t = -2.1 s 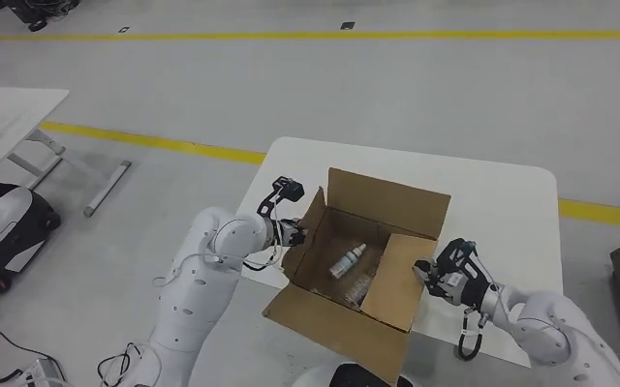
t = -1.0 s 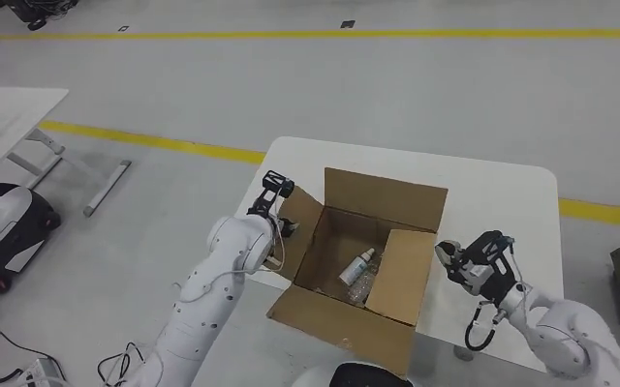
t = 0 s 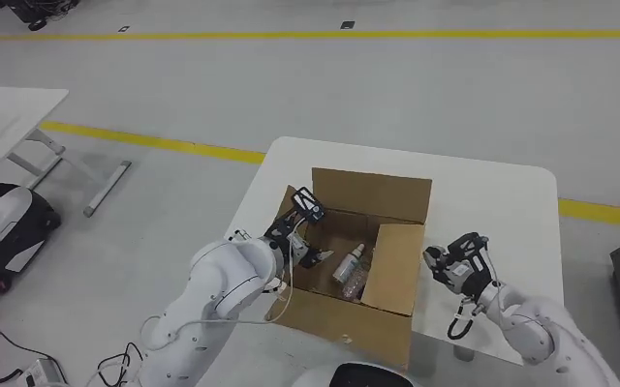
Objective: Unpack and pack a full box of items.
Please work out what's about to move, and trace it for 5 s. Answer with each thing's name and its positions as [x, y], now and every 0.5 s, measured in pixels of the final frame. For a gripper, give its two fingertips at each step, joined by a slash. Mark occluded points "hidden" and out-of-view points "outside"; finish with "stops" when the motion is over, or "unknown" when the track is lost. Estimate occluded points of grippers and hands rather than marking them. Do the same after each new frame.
robot's left gripper: [293, 210]/[333, 257] [326, 234]/[363, 282] [356, 258]/[388, 303] [382, 277]/[412, 306] [389, 269]/[416, 275] [363, 257]/[396, 259] [365, 264]/[397, 263] [384, 266]/[405, 251] [422, 267]/[447, 260] [442, 274]/[478, 276] [436, 256]/[467, 255]
robot's right gripper: [421, 253]/[422, 253] [456, 257]/[456, 257] [459, 265]/[459, 265] [458, 267]/[458, 267] [439, 275]/[439, 275] [417, 276]/[417, 276] [412, 276]/[413, 276] [410, 274]/[410, 274] [463, 264]/[463, 264] [507, 271]/[509, 270] [496, 269]/[515, 260]

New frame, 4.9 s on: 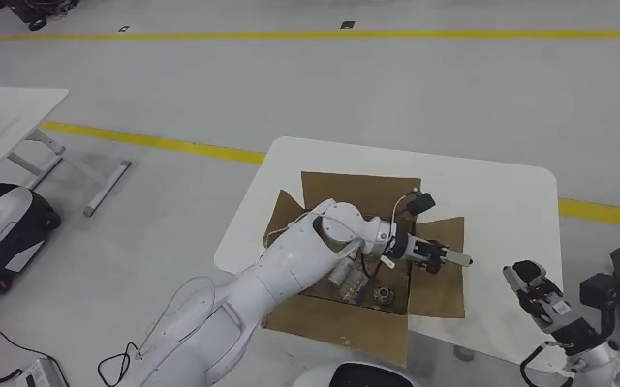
brown cardboard box: [354, 264] [354, 264] [353, 264] [343, 260] [341, 260] [345, 259] [356, 259] [368, 254] [381, 250] stops
small white spray bottle: [343, 268] [343, 268] [343, 268] [333, 264] [332, 265] [334, 265] [343, 265] [349, 257] [356, 248] [349, 241] [349, 241]
clear plastic water bottle: [358, 277] [358, 277] [358, 277] [348, 272] [348, 273] [350, 273] [358, 274] [369, 269] [379, 264] [374, 261] [374, 261]
round metal flange: [384, 295] [384, 295] [384, 295] [374, 290] [372, 290] [375, 290] [385, 290] [395, 287] [405, 284] [397, 283] [397, 283]
robot's left gripper: [439, 262]/[473, 262] [394, 240]/[412, 230] [359, 241]/[381, 240] [364, 251]/[388, 253] [364, 251]/[388, 253] [365, 250]/[390, 253] [370, 246]/[399, 252] [367, 243]/[395, 247] [367, 243]/[394, 247] [367, 243]/[394, 247] [368, 235]/[411, 247]
robot's right gripper: [500, 270]/[516, 263] [471, 276]/[503, 247] [423, 277]/[455, 251] [430, 265]/[431, 265] [429, 264]/[429, 264] [436, 263]/[436, 263] [448, 260]/[449, 260] [458, 258]/[459, 259] [476, 253]/[476, 253] [471, 263]/[471, 264] [536, 261]/[555, 271]

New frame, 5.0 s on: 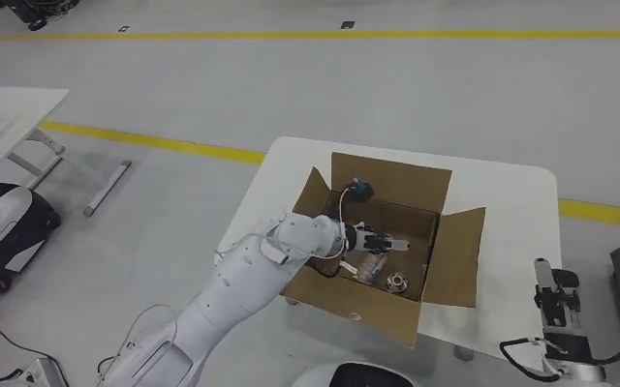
brown cardboard box: [379, 248] [379, 248] [379, 248] [379, 248] [379, 248] [380, 248] [379, 248] [379, 248] [379, 248] [390, 251] [399, 254]
small white spray bottle: [349, 241] [349, 241] [349, 241] [349, 241] [349, 241] hidden hidden [349, 241] [349, 241] [361, 248] [381, 264]
clear plastic water bottle: [374, 261] [374, 261] [375, 261] [376, 261] [376, 261] [379, 257] [381, 242] [368, 234] [365, 232] [357, 224] [342, 217]
round metal flange: [397, 283] [397, 283] [397, 283] [397, 283] [397, 283] [398, 283] [397, 283] [397, 283] [397, 283] [410, 286] [418, 288]
robot's left gripper: [368, 235]/[411, 247] [363, 232]/[408, 247] [350, 238]/[396, 259] [353, 243]/[395, 272] [356, 248]/[391, 271] [374, 251]/[392, 262] [369, 235]/[389, 244] [356, 225]/[377, 233] [356, 226]/[376, 234] [352, 216]/[373, 225] [331, 205]/[353, 214]
robot's right gripper: [536, 261]/[555, 271] [559, 267]/[590, 276] [574, 270]/[574, 270] [574, 270]/[574, 270] [574, 270]/[574, 270] [572, 269]/[576, 270] [492, 284]/[535, 280] [456, 285]/[483, 284] [465, 281]/[465, 281] [487, 276]/[487, 276] [496, 278]/[497, 278]

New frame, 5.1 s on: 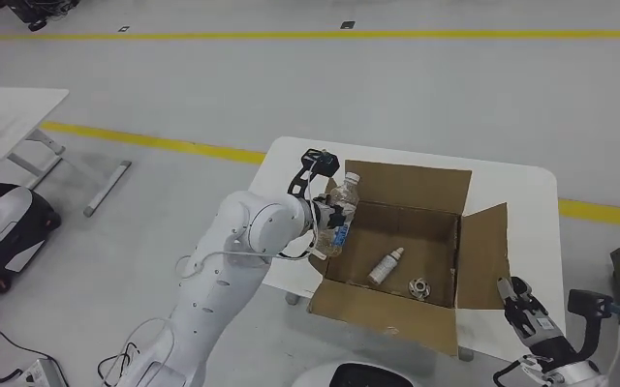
brown cardboard box: [400, 254] [400, 254] [400, 254] [403, 255] [408, 257] [414, 258] stops
small white spray bottle: [386, 267] [391, 271] [393, 273] [393, 273] [397, 274] [402, 275] [402, 275] [403, 275] [404, 275] [410, 276] [400, 274]
clear plastic water bottle: [338, 216] [314, 202] [286, 205] [264, 222] [263, 231] [264, 244] [269, 247] [270, 251] stops
round metal flange: [419, 288] [419, 288] [419, 288] [421, 289] [425, 290] [431, 291] stops
robot's left gripper: [331, 205]/[353, 214] [331, 205]/[353, 215] [260, 190]/[283, 196] [252, 214]/[274, 222] [250, 223]/[270, 232] [258, 235]/[276, 245] [261, 240]/[279, 247] [263, 241]/[280, 249] [255, 233]/[292, 253] [247, 203]/[293, 221] [268, 178]/[319, 203]
robot's right gripper: [496, 278]/[497, 278] [495, 278]/[495, 278] [496, 279]/[496, 279] [506, 282]/[507, 282] [511, 281]/[512, 281] [517, 280]/[517, 280] [520, 281]/[521, 281] [517, 281]/[517, 281] [519, 280]/[519, 280] [520, 279]/[520, 279] [514, 280]/[546, 283]

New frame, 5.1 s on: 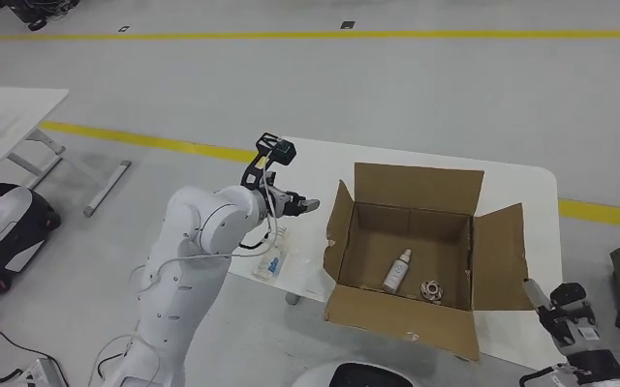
robot's right gripper: [520, 282]/[563, 287] [534, 290]/[591, 292] [469, 263]/[470, 263] [457, 261]/[458, 261] [422, 237]/[422, 237] [413, 237]/[414, 237] [403, 259]/[404, 259] [390, 260]/[414, 271] [387, 261]/[420, 276] [392, 268]/[413, 277] [393, 259]/[403, 263]

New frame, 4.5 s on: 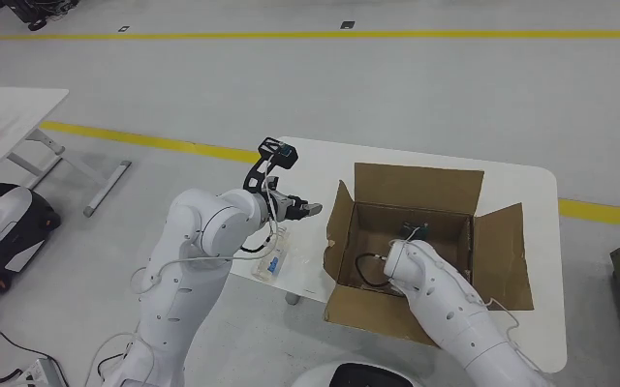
small white spray bottle: hidden hidden hidden [456, 247] [489, 239] [585, 276] [568, 308] hidden hidden hidden hidden
robot's right gripper: [392, 268]/[413, 277] [393, 259]/[403, 263] [401, 224]/[413, 228] [447, 253]/[462, 256] [460, 240]/[476, 243] [598, 256]/[618, 262] [572, 326]/[592, 330] [518, 324]/[534, 327] [506, 313]/[531, 318] [497, 303]/[552, 314] [578, 281]/[583, 282]

